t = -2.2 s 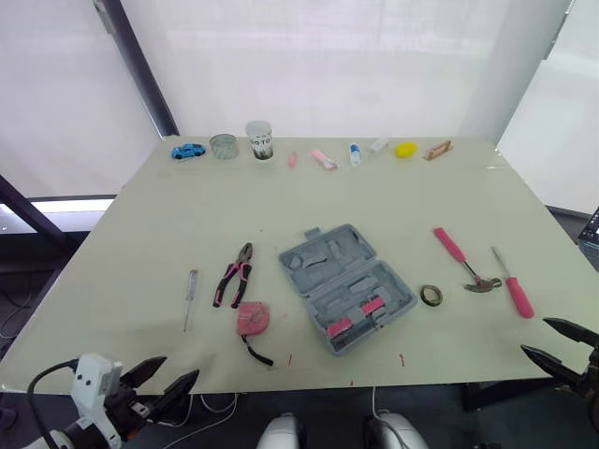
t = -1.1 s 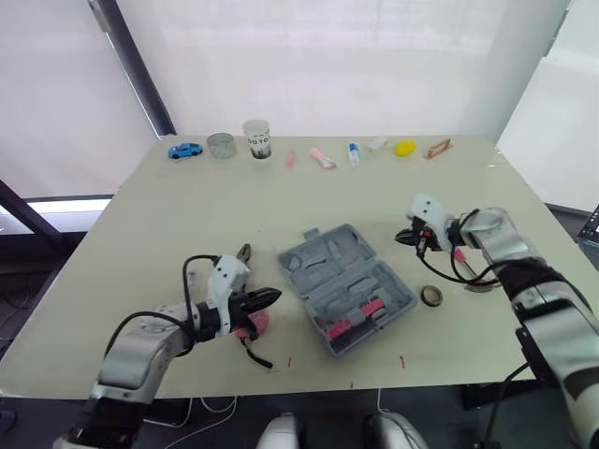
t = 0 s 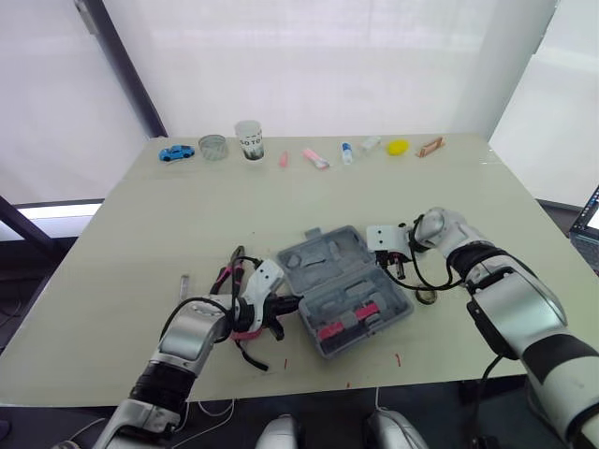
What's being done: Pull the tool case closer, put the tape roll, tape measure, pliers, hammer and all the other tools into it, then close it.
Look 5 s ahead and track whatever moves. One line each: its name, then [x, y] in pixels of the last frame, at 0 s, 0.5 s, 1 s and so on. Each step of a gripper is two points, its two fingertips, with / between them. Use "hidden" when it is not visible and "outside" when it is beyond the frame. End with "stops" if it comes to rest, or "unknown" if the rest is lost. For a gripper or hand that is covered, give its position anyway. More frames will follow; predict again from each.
grey tool case: [343, 291] [341, 296] [338, 301] [337, 308] [339, 316] [340, 326] [342, 336] [344, 341] stops
left gripper: [300, 296]/[303, 298] [295, 296]/[298, 299] [290, 297]/[293, 300] [288, 301]/[291, 304] [288, 308]/[290, 311] [288, 317]/[291, 320] [289, 326]/[292, 328] [290, 331]/[293, 333] [291, 333]/[294, 336] [291, 334]/[294, 337] [283, 322]/[286, 325]
right gripper: [383, 264]/[380, 268] [380, 273]/[377, 276] [377, 282]/[375, 285] [376, 289]/[373, 292] [377, 297]/[375, 299] [380, 306]/[377, 309] [383, 315]/[380, 318] [385, 321]/[382, 324] [386, 324]/[383, 327] [387, 325]/[384, 327] [398, 311]/[395, 315]

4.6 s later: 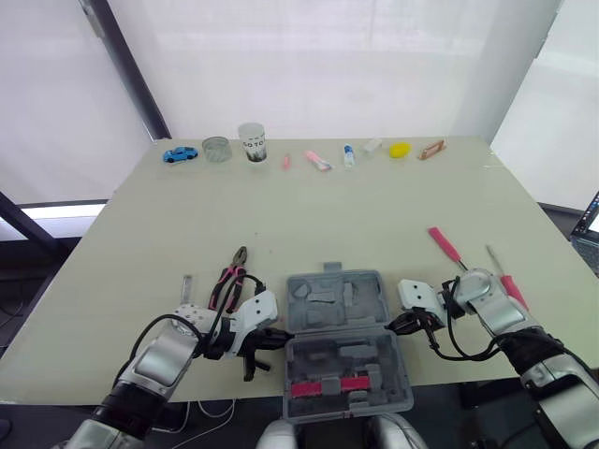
black tape roll: hidden hidden [427, 294] [427, 294] [427, 294] [427, 294] [427, 294] [427, 294] [427, 294] [426, 293] [397, 286]
left gripper: [291, 334]/[294, 337] [281, 319]/[285, 322] [264, 280]/[269, 282] [179, 309]/[211, 321] [156, 338]/[189, 349] [201, 289]/[229, 310] [240, 280]/[257, 314] [231, 282]/[247, 318] [226, 287]/[239, 328] [239, 295]/[246, 343] [229, 296]/[239, 339]
right gripper: [387, 325]/[384, 327] [401, 308]/[398, 312] [406, 268]/[404, 270] [479, 280]/[458, 306] [515, 293]/[491, 319] [477, 267]/[458, 299] [437, 248]/[427, 286] [429, 253]/[423, 292] [426, 268]/[423, 302] [423, 285]/[424, 305] [395, 280]/[396, 294]

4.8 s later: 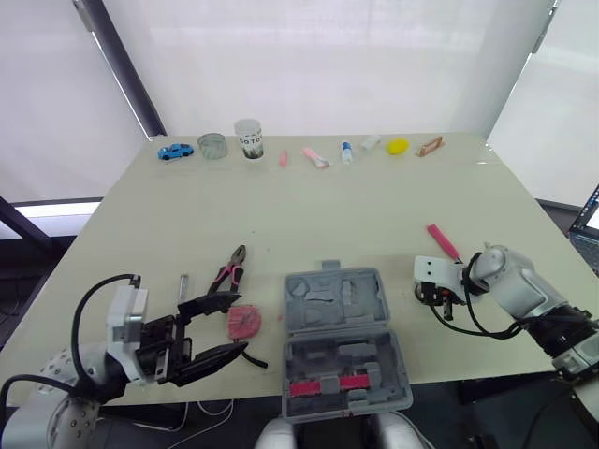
black tape roll: [425, 293] [356, 277] [287, 261] [295, 283] [295, 286] stops
left gripper: [241, 296]/[249, 342] [209, 297]/[225, 333] [177, 297]/[200, 325] [179, 297]/[203, 322] [182, 300]/[206, 327] [183, 301]/[207, 329] [185, 302]/[208, 330] [186, 302]/[209, 331] [200, 292]/[221, 321] [209, 284]/[229, 313] [214, 283]/[235, 311]
right gripper: [423, 286]/[423, 301] [354, 271]/[355, 284] [285, 255]/[286, 268] [293, 276]/[294, 290] [293, 280]/[294, 294] [286, 277]/[286, 293] [279, 275]/[279, 293] [272, 273]/[271, 293] [276, 276]/[274, 290] [281, 279]/[278, 289] [284, 281]/[283, 290]

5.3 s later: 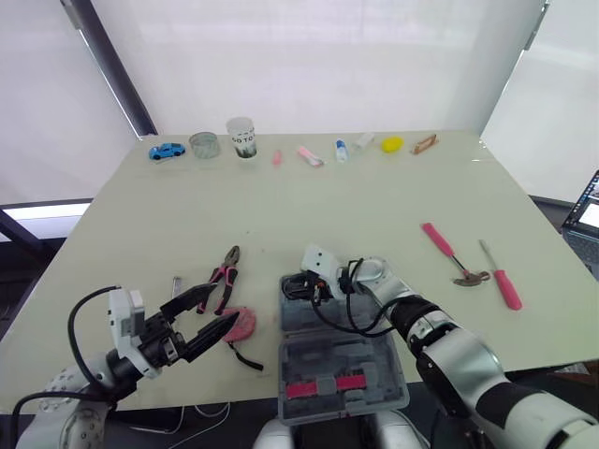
pink tape measure: [238, 324] [243, 322] [243, 322] [243, 322] [243, 322] [243, 322] [243, 322] [240, 334] [239, 344] stops
left gripper: [218, 284]/[240, 312] [209, 306]/[236, 327] [182, 339]/[213, 354] [193, 331]/[226, 343] [201, 332]/[238, 338] [210, 343]/[247, 343] [220, 342]/[246, 342] [227, 359]/[237, 358] [213, 375]/[230, 375] [216, 354]/[230, 371] [224, 324]/[231, 360]
right gripper: [285, 283]/[285, 291] [362, 275]/[354, 288] [469, 309]/[448, 334] [445, 293]/[430, 327] [416, 281]/[410, 326] [394, 279]/[396, 330] [395, 280]/[396, 331] [393, 286]/[396, 339] [386, 287]/[387, 344] [383, 286]/[382, 343] [381, 285]/[378, 341]

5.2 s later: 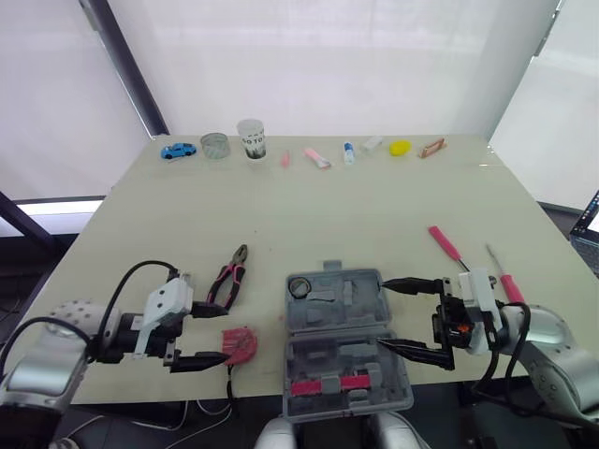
pink tape measure: [239, 346] [240, 345] [241, 343] [241, 343] [240, 335] [266, 299] [306, 275] [322, 273] [354, 281] [437, 293] [424, 303]
left gripper: [227, 312]/[231, 356] [241, 318]/[240, 362] [245, 321]/[244, 364] [245, 324]/[244, 364] [242, 316]/[245, 354] [268, 280]/[273, 318] [310, 256]/[313, 295] [320, 249]/[325, 292] [308, 256]/[318, 300] [253, 285]/[267, 323] [250, 292]/[260, 338]
right gripper: [381, 284]/[376, 340] [382, 284]/[378, 340] [383, 286]/[379, 342] [385, 293]/[385, 353] [387, 287]/[386, 344] [365, 275]/[356, 306] [309, 277]/[305, 274] [314, 277]/[311, 273] [349, 284]/[345, 280] [430, 294]/[426, 292] [418, 303]/[414, 301]

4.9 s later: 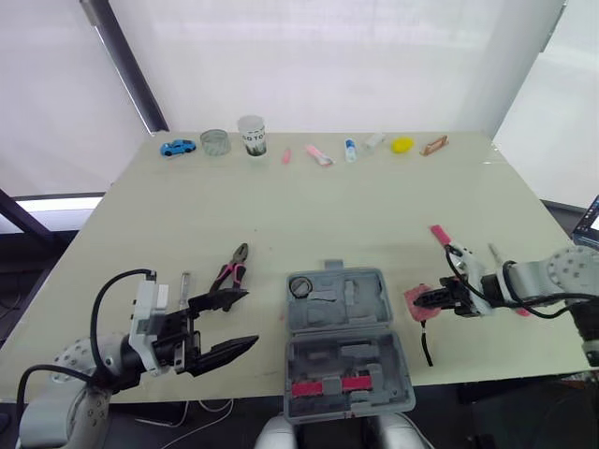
pink tape measure: [423, 303] [427, 302] [423, 300] [423, 300] [425, 302] [423, 300] [404, 281] [381, 273] [378, 281] [377, 286] [376, 287]
left gripper: [249, 292]/[259, 337] [255, 295]/[265, 341] [259, 296]/[269, 340] [266, 297]/[274, 343] [269, 295]/[274, 344] [267, 294]/[272, 342] [264, 295]/[271, 341] [248, 284]/[260, 325] [247, 282]/[259, 322] [249, 279]/[261, 320] [250, 278]/[263, 318]
right gripper: [417, 305]/[414, 302] [421, 297]/[418, 294] [431, 281]/[430, 317] [422, 283]/[434, 320] [416, 287]/[430, 323] [417, 286]/[427, 315] [399, 266]/[407, 295] [380, 260]/[384, 287] [377, 269]/[378, 296] [376, 274]/[374, 301] [363, 265]/[360, 300]

